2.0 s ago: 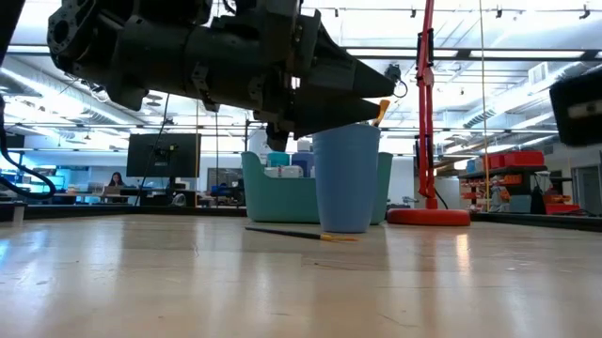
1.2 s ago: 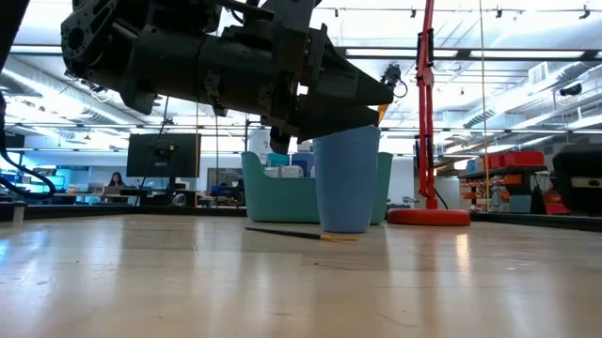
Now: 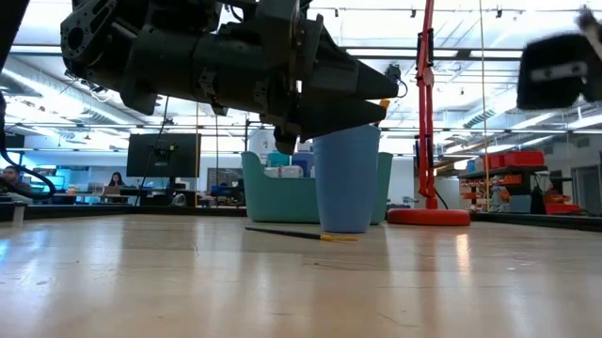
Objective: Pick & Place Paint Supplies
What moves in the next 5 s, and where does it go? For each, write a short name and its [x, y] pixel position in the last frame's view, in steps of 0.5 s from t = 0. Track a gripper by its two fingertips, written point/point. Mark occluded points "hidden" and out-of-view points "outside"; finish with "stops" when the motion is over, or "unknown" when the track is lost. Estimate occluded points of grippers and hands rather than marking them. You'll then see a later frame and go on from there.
blue plastic cup: [346, 177] [346, 177] [346, 177] [346, 177] [346, 177] [346, 177] [346, 177] [346, 177] [346, 177] [347, 180] [375, 200]
black paintbrush with silver ferrule: [600, 45] [474, 19] [429, 2] [428, 2] [429, 7] [417, 46] [390, 49] [352, 31] [324, 89] [328, 125] [233, 223]
robot's left gripper: [384, 112]/[396, 90] [395, 73]/[404, 46] [416, 30]/[433, 1] outside outside [421, 33]/[424, 30] [401, 38]/[403, 35] [355, 32]/[357, 30] [331, 103]/[333, 102] [335, 135]/[339, 133] [342, 125]/[347, 123]
robot's right gripper: outside/[599, 44] outside outside outside outside outside outside [483, 51]/[473, 62] [483, 50]/[473, 60] [482, 45]/[472, 57] [482, 43]/[471, 56]

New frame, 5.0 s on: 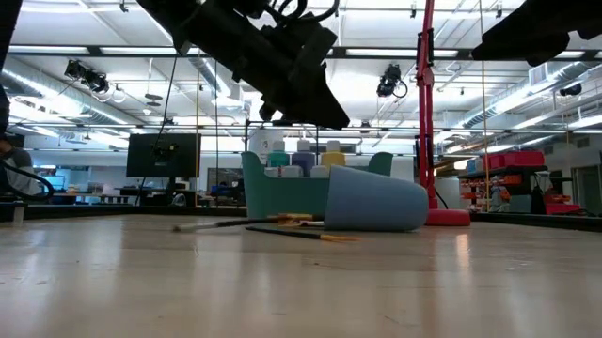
blue plastic cup: [375, 200] [373, 200] [373, 200] [370, 199] [360, 196] [335, 185] [310, 174] [276, 163] [241, 152] [248, 164] [223, 178]
black paintbrush with silver ferrule: [235, 223] [209, 225] [209, 225] [209, 225] [209, 225] [209, 225] [209, 225] [202, 225] [194, 225] stops
robot's left gripper: [342, 124]/[348, 122] [331, 141]/[342, 135] [318, 177]/[335, 167] [332, 183]/[346, 175] [346, 172]/[351, 168] [344, 148]/[345, 147] [305, 152]/[306, 152] [287, 160]/[287, 160] [233, 135]/[232, 135] [245, 148]/[245, 148] [214, 179]/[213, 179]
robot's right gripper: [483, 43]/[472, 56] [452, 110]/[446, 111] [446, 202]/[449, 192] [424, 226]/[427, 214] [406, 231]/[409, 220] [391, 224]/[394, 218] [405, 231]/[401, 228] [391, 206]/[383, 208] [397, 212]/[387, 211] [400, 213]/[390, 213] [408, 214]/[395, 213]

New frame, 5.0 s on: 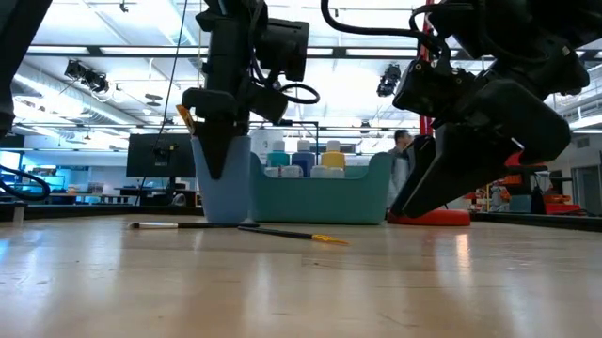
blue plastic cup: [223, 178] [226, 178] [229, 178] [232, 178] stops
black paintbrush with gold ferrule: [293, 235] [293, 235] [293, 235] [293, 235] [293, 235] [293, 235] [293, 235] [307, 238] [378, 253] [385, 267] [389, 275]
black paintbrush with silver ferrule: [194, 225] [194, 225] [194, 225] [194, 225] [194, 225] [194, 225] [194, 225] [206, 216] [256, 169] [264, 62] [244, 58]
robot's left gripper: [214, 179]/[213, 179] [205, 177]/[202, 177] [222, 136]/[218, 136] [223, 52]/[220, 50] [186, 94]/[187, 90] [145, 205]/[147, 205] [158, 231]/[161, 233] [163, 232]/[163, 232] [215, 168]/[216, 168] [231, 26]/[230, 27] [219, 42]/[218, 42]
robot's right gripper: [408, 214]/[395, 213] [404, 209]/[390, 209] [404, 210]/[390, 209] [404, 210]/[391, 210] [387, 189]/[376, 193] [383, 184]/[371, 188] [383, 184]/[371, 188] [383, 184]/[371, 187] [385, 183]/[372, 188] [381, 178]/[369, 183] [389, 144]/[370, 156]

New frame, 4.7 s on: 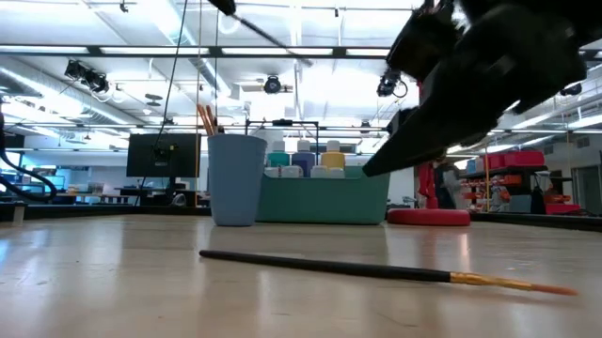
black paintbrush with gold ferrule: [388, 272] [390, 276] [392, 280] [392, 280] [392, 280] [392, 280] [392, 280] [377, 275] [397, 205] [396, 151] [382, 142]
black paintbrush with silver ferrule: [256, 30] [237, 76] [223, 125] [232, 173] stops
robot's left gripper: [231, 13]/[230, 13] [209, 50]/[208, 50] [215, 91]/[211, 92] [232, 91]/[225, 94] [283, 30]/[280, 33] [278, 2]/[274, 5] outside outside outside outside [334, 95]/[343, 82]
robot's right gripper: [382, 162]/[368, 174] [386, 148]/[369, 158] [386, 148]/[369, 158] [387, 148]/[369, 158] [396, 86]/[373, 112] [392, 12]/[375, 57] [368, 249]/[374, 246] [364, 336]/[365, 320] [363, 245]/[363, 245] [414, 86]/[414, 86] [391, 149]/[390, 149]

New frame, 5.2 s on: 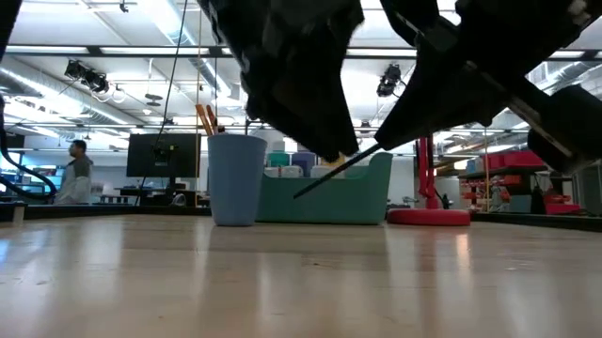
black paintbrush with gold ferrule: [375, 148] [357, 133] [356, 131] [350, 73] [344, 15] hidden [393, 0] [391, 0] [387, 20] [341, 46] [283, 74]
robot's left gripper: [333, 155]/[350, 147] [344, 159]/[359, 153] [352, 153]/[353, 152] [347, 142]/[348, 142] outside outside outside outside outside outside outside
robot's right gripper: [384, 141]/[384, 141] [374, 128]/[373, 127] [374, 126]/[370, 122] [419, 43]/[410, 28] [487, 4]/[481, 11] outside outside outside outside outside [246, 45]/[247, 45]

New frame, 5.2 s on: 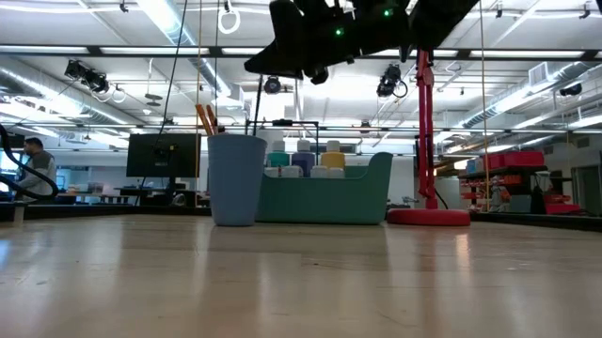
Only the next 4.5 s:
black paintbrush with gold ferrule: [261, 84] [243, 163] stops
robot's left gripper: outside outside outside outside outside [169, 23]/[158, 13] [147, 20]/[135, 10] [161, 54]/[153, 46] [164, 65]/[156, 56] [163, 65]/[156, 56]
robot's right gripper: [246, 65]/[248, 66] [249, 31]/[253, 35] outside outside outside outside outside outside [564, 2]/[548, 10] [581, 23]/[562, 31]

